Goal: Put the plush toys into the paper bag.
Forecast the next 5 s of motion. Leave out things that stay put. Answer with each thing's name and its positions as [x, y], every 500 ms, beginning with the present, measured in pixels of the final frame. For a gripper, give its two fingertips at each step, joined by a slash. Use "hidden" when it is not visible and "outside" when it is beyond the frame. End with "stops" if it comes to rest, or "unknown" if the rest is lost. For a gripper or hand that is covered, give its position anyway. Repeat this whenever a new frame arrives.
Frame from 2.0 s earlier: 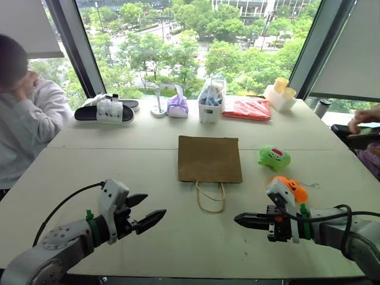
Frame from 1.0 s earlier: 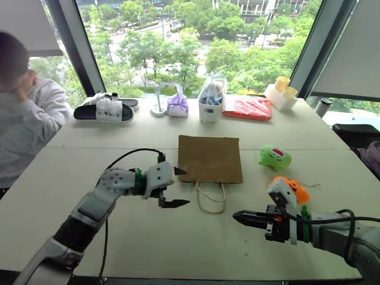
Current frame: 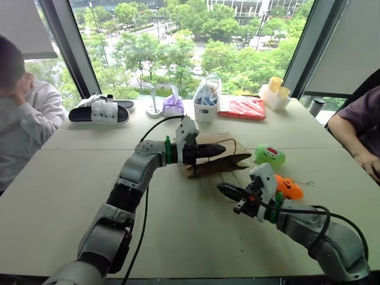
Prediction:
brown paper bag: [213, 156] [196, 159] [198, 165] [200, 169] [198, 173] [185, 178] [186, 175] [186, 175] [188, 178] [192, 180] [192, 181]
orange plush toy: [286, 188] [281, 186] [281, 186] [281, 186] [281, 186] [280, 186] [280, 186] [280, 186] [280, 186] [280, 185] [270, 154]
left gripper: [226, 148]/[226, 150] [225, 151]/[225, 153] [224, 159]/[224, 161] [228, 158]/[228, 160] [229, 153]/[229, 155] [229, 143]/[229, 145] [233, 133]/[233, 135] [226, 142]/[226, 144] [233, 151]/[233, 153] [235, 153]/[235, 155] [236, 153]/[236, 154]
right gripper: [218, 185]/[217, 186] [218, 170]/[217, 171] [227, 173]/[226, 175] [216, 174]/[215, 176] [198, 174]/[196, 176] [185, 173]/[184, 176] [187, 173]/[186, 175] [214, 168]/[214, 170] [289, 164]/[271, 164] [282, 176]/[269, 183] [270, 154]/[264, 159]

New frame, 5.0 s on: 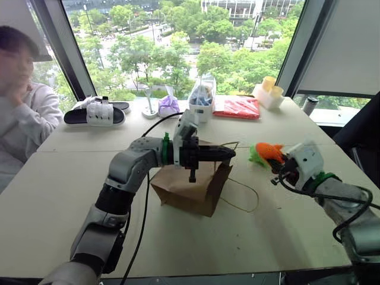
brown paper bag: [192, 181] [192, 179] [195, 181] [197, 180] [197, 180] [197, 181] [197, 179] [198, 177] [200, 178] [202, 180] [203, 180]
orange plush toy: [270, 154] [233, 168] [216, 170] [213, 177] [212, 181] [212, 181] [212, 180] [213, 179] hidden hidden [217, 180]
green plush toy: [264, 154] [264, 154] [264, 154] [264, 154] [263, 154] [259, 153] [253, 155] [246, 156] [233, 168] [228, 177] [237, 186]
left gripper: [236, 153]/[236, 154] [236, 144]/[236, 145] [240, 144]/[240, 146] [238, 143]/[238, 144] [232, 140]/[232, 142] [229, 139]/[229, 141] [230, 137]/[230, 138] [231, 134]/[231, 136] [236, 134]/[236, 136] [237, 133]/[237, 135] [235, 130]/[235, 132]
right gripper: [270, 154]/[264, 159] [232, 165]/[227, 172] [210, 164]/[207, 174] [225, 151]/[212, 176] [259, 134]/[239, 154] [262, 146]/[245, 152] [252, 151]/[240, 158] [242, 156]/[235, 164] [231, 160]/[225, 179] [229, 155]/[221, 187] [241, 159]/[228, 189]

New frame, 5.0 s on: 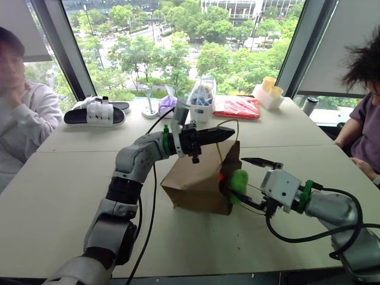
brown paper bag: [203, 180] [203, 179] [203, 180] [202, 180] [199, 180] [191, 178] [186, 178] [189, 179] [190, 180] [188, 180] [193, 178]
green plush toy: [237, 186] [260, 198] [251, 208] [249, 207] [248, 182] [224, 182] hidden hidden [208, 177] stops
left gripper: [235, 130]/[235, 132] [235, 131]/[235, 132] [240, 147]/[240, 149] [239, 148]/[239, 150] [239, 147]/[239, 149] [229, 127]/[229, 129] [222, 117]/[222, 118] [216, 118]/[217, 120] [212, 119]/[213, 121] stops
right gripper: [241, 159]/[228, 189] [250, 177]/[233, 196] [269, 175]/[245, 187] [256, 201]/[241, 211] [252, 183]/[249, 186] [222, 173]/[219, 180] [209, 162]/[204, 178] [233, 157]/[221, 171] [259, 163]/[245, 169] [242, 178]/[240, 178] [245, 166]/[244, 168]

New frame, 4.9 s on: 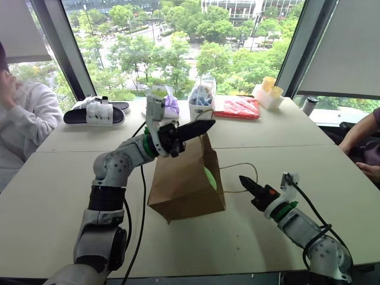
brown paper bag: [187, 180] [218, 169] [224, 175] [223, 174] [227, 173] [231, 172] [236, 172] [245, 170] [236, 166] [224, 164] [221, 163]
green plush toy: [204, 180] [216, 173] [223, 179] [222, 179] [224, 177] [224, 176] hidden hidden hidden hidden hidden
left gripper: [215, 120]/[216, 122] [205, 115]/[205, 117] [199, 123]/[205, 126] [184, 156]/[193, 164] [201, 166]/[213, 181] [215, 173]/[229, 194] [222, 177]/[231, 191] [223, 175]/[225, 180] [208, 166]/[209, 169] [199, 152]/[200, 168] [197, 142]/[198, 164]
right gripper: [240, 175]/[239, 176] [265, 131]/[264, 133] [245, 141]/[242, 142] [250, 192]/[240, 201] [237, 187]/[232, 191] [227, 184]/[226, 185] [227, 184]/[225, 185] [239, 179]/[237, 180] [250, 182]/[248, 183] [251, 185]/[250, 186] [246, 186]/[245, 187]

